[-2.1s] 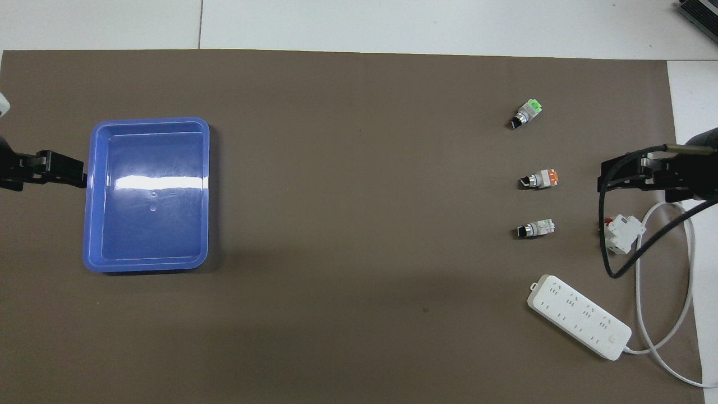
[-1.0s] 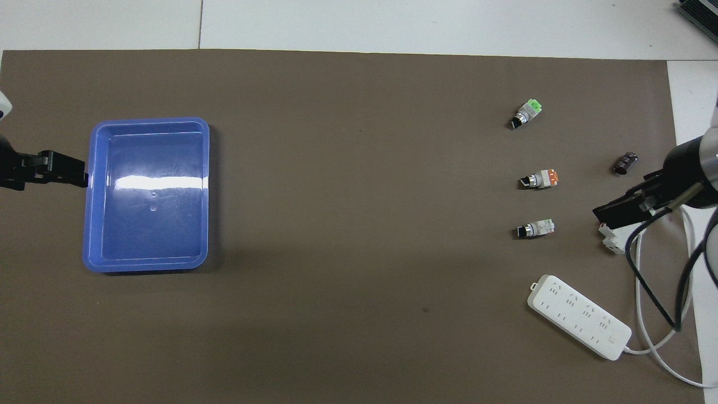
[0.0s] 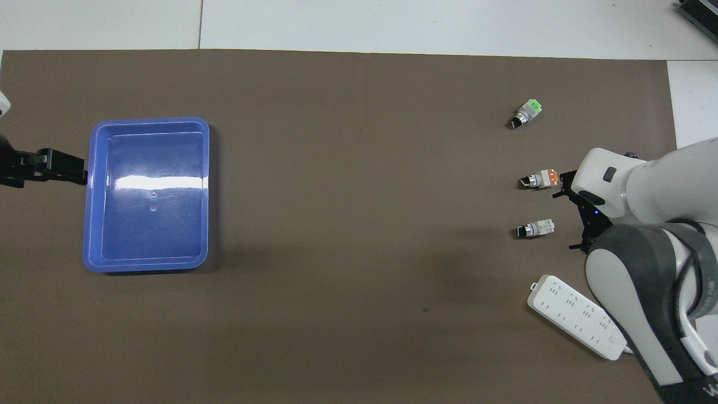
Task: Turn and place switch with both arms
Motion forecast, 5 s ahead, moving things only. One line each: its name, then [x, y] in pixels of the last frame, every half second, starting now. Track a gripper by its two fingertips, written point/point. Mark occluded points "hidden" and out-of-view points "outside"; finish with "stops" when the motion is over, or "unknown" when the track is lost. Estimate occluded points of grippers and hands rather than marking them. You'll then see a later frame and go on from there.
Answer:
white and silver rotary switch with black knob: [536, 229] [536, 229] [536, 229] [536, 229] [531, 234] [519, 233] [426, 236] [391, 234] [358, 237] [330, 245] [314, 253]
robot's left gripper: [81, 177]/[20, 180] [81, 177]/[21, 180] [84, 178]/[25, 181] [84, 178]/[24, 181] [85, 178]/[25, 181] [88, 179]/[28, 182] [96, 181]/[39, 185] [132, 187]/[85, 195] [194, 201]/[168, 209] [248, 216]/[230, 219] [273, 223]/[260, 223]
robot's right gripper: [555, 198]/[572, 244] [546, 208]/[565, 247] [539, 213]/[555, 250] [536, 218]/[548, 248] [531, 228]/[536, 243] [495, 223]/[499, 237] [421, 229]/[424, 243] [371, 230]/[371, 245] [363, 228]/[362, 243] [331, 237]/[330, 254] [315, 245]/[313, 262]

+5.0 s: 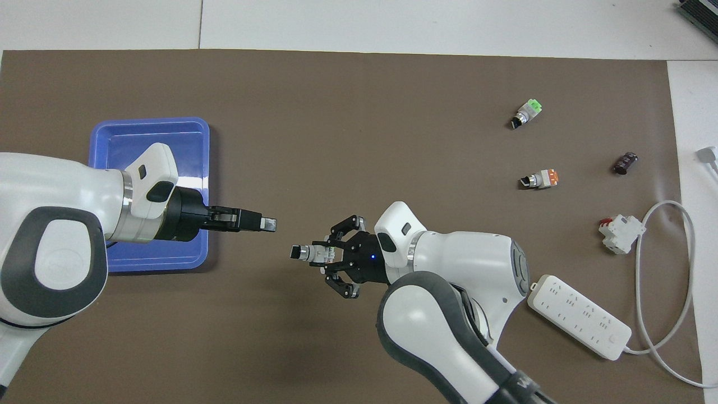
white and silver rotary switch with black knob: [313, 254] [311, 254] [310, 253] [310, 252] [310, 252] [311, 252] [312, 252] [312, 252] [318, 246] [325, 238] [326, 235]
robot's left gripper: [273, 223]/[261, 223] [285, 233]/[274, 230] [287, 238]/[276, 233] [296, 245]/[286, 240] [296, 246]/[291, 243] [294, 249]/[291, 247] [295, 250]/[291, 248] [295, 249]/[292, 248] [302, 240]/[298, 241] [307, 230]/[303, 233] [306, 226]/[303, 231]
robot's right gripper: [315, 245]/[313, 262] [313, 245]/[311, 262] [312, 244]/[309, 261] [312, 244]/[310, 261] [313, 243]/[310, 261] [313, 244]/[311, 262] [314, 245]/[311, 262] [314, 244]/[312, 262] [321, 238]/[318, 255] [327, 231]/[323, 249] [327, 228]/[324, 246]

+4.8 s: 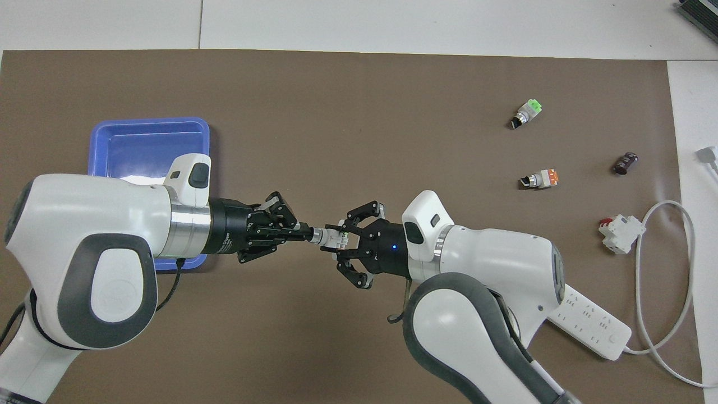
white and silver rotary switch with black knob: [325, 237] [326, 232] [326, 231] [326, 228] [287, 216] [201, 199] [138, 204] [105, 223] [127, 240] [131, 244] [131, 244]
robot's left gripper: [307, 228]/[303, 232] [306, 223]/[304, 228] [306, 220]/[304, 226] [311, 213]/[309, 219] [281, 206]/[279, 211] [170, 184]/[167, 189] [98, 202]/[94, 204] [80, 204]/[62, 210] [72, 174]/[28, 186] [72, 176]/[18, 185] [86, 176]/[27, 181]
robot's right gripper: [327, 229]/[323, 247] [328, 225]/[324, 243] [328, 223]/[324, 241] [326, 219]/[316, 270] [338, 210]/[330, 261] [429, 159]/[421, 210] [513, 127]/[499, 181] [541, 121]/[504, 163] [546, 124]/[500, 151] [592, 113]/[537, 133] [612, 159]/[552, 159]

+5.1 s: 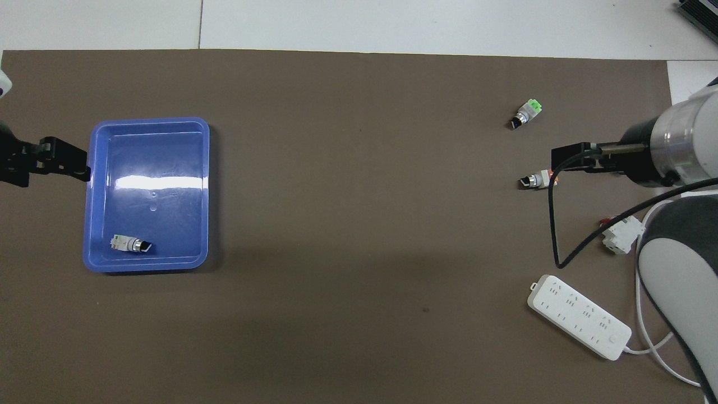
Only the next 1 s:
robot's left gripper: [84, 174]/[25, 179] [95, 166]/[36, 171] [101, 167]/[44, 173]
robot's right gripper: [617, 165]/[557, 163] [631, 185]/[571, 176] [629, 195]/[569, 184]

